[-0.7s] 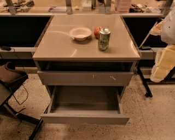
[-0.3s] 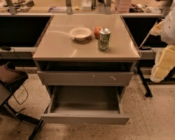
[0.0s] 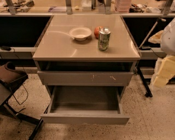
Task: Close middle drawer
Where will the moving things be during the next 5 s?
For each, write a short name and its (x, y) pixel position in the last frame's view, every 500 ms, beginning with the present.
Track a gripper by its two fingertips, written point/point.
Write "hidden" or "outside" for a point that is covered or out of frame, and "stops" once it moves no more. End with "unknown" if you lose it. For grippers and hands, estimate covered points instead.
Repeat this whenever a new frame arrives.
gray drawer: (85, 104) (85, 104) (85, 104) (85, 104) (85, 104) (85, 104) (85, 104) (85, 104) (85, 104) (85, 101) (85, 96)
robot gripper: (149, 40)/(153, 89) (140, 63)/(141, 111) (136, 86)/(135, 129) (136, 103)/(132, 139) (136, 106)/(133, 139) (133, 120)/(129, 139) (129, 125)/(125, 139) (125, 124)/(122, 139) (122, 119)/(119, 139) (120, 112)/(117, 138) (118, 106)/(114, 133)

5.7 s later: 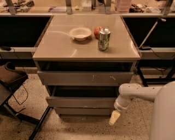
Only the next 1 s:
gray drawer: (86, 91) (86, 89) (86, 87)
robot gripper: (115, 100)/(111, 124) (114, 97)/(110, 118) (114, 94)/(110, 113)

